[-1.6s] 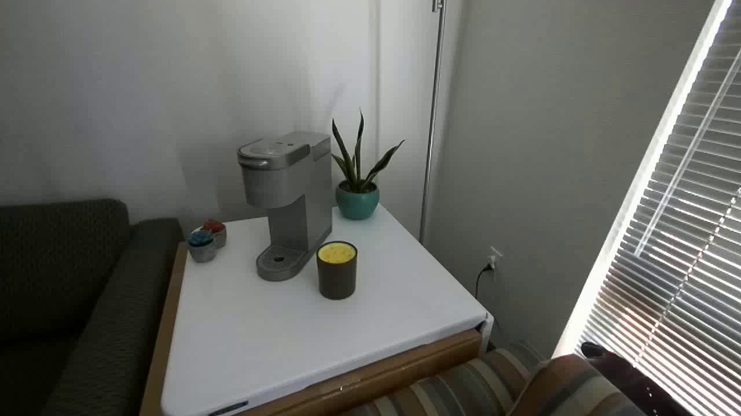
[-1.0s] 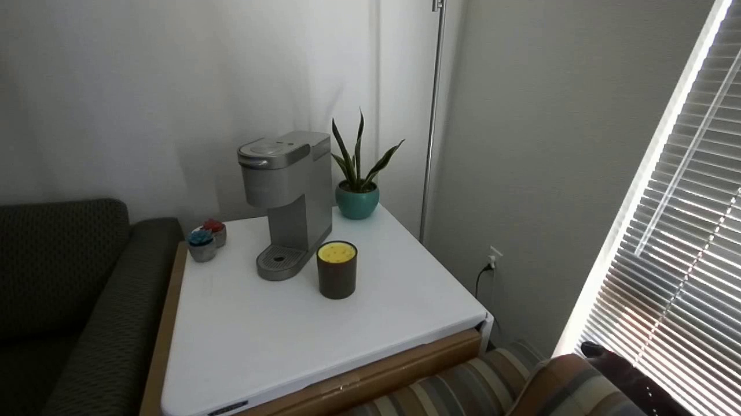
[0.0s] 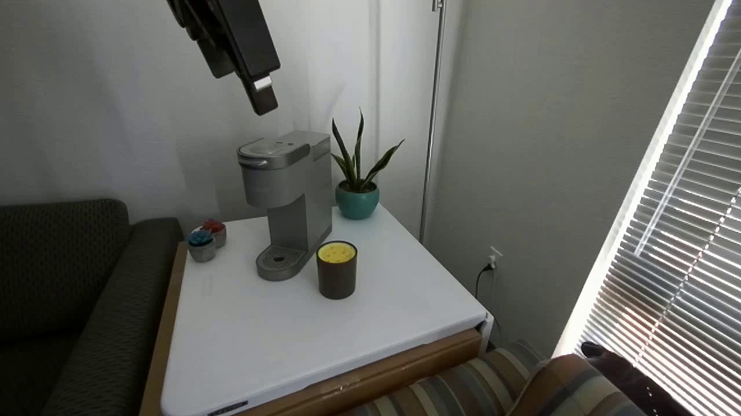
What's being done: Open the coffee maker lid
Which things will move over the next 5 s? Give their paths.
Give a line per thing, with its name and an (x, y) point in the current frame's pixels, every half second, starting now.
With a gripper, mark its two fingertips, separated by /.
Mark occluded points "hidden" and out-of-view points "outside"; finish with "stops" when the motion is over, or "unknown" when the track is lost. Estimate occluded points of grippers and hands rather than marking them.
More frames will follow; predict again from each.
gripper: (271, 107)/(228, 76) (261, 114)/(222, 85) (252, 156)/(224, 126) (250, 155)/(224, 127) (218, 203)/(202, 175) (209, 212)/(190, 186) (220, 207)/(217, 179) (236, 207)/(248, 179) (231, 196)/(236, 183) (228, 183)/(229, 183) (248, 184)/(248, 184)

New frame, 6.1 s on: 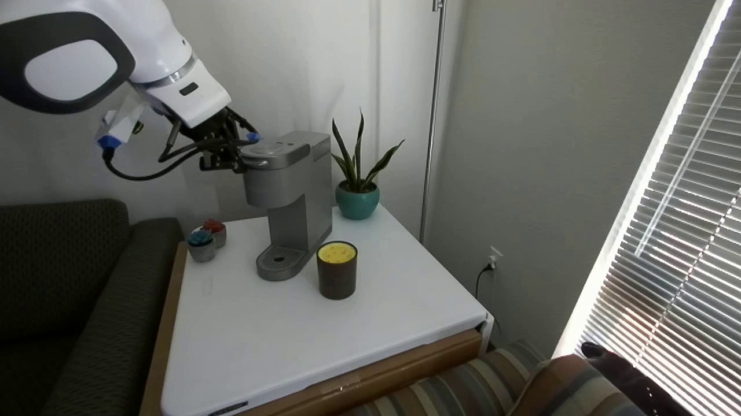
gray coffee maker lid: (273, 153) (273, 153) (273, 153) (273, 153) (273, 153) (274, 152) (276, 151) (279, 147) (280, 143) (280, 138) (281, 131)
gripper: (242, 171)/(242, 170) (246, 168)/(246, 168) (256, 156)/(256, 156) (264, 180)/(264, 180) (239, 173)/(239, 173) (241, 171)/(241, 171) (242, 171)/(242, 170) (250, 157)/(250, 156) (252, 142)/(252, 141) (254, 134)/(254, 134) (261, 117)/(261, 117)

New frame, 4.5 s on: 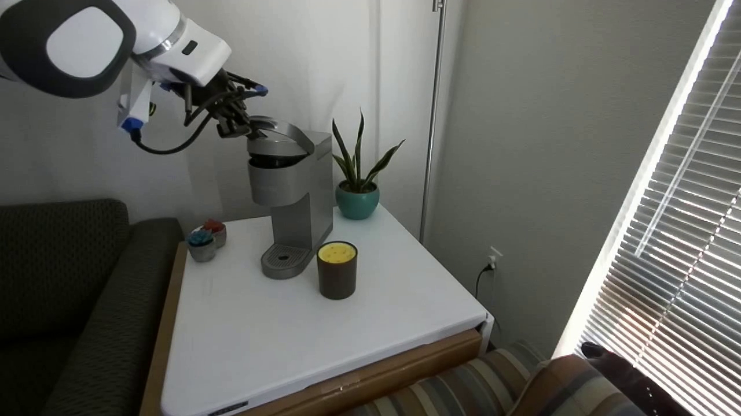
gray coffee maker lid: (280, 139) (281, 131) (281, 128) (282, 126) stops
gripper: (254, 135)/(254, 135) (261, 118)/(261, 118) (261, 103)/(261, 102) (260, 98)/(260, 98) (263, 97)/(263, 97) (266, 93)/(266, 93) (268, 92)/(268, 91) (270, 91)/(269, 91) (285, 94)/(285, 93) (275, 92)/(275, 92) (211, 77)/(210, 76)

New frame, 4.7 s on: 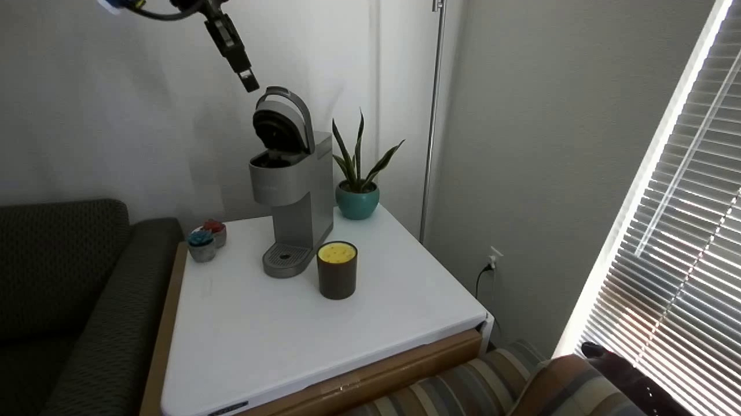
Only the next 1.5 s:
gripper: (255, 87)/(254, 87) (198, 78)/(192, 75) (183, 59)/(161, 55) (178, 55)/(152, 49)

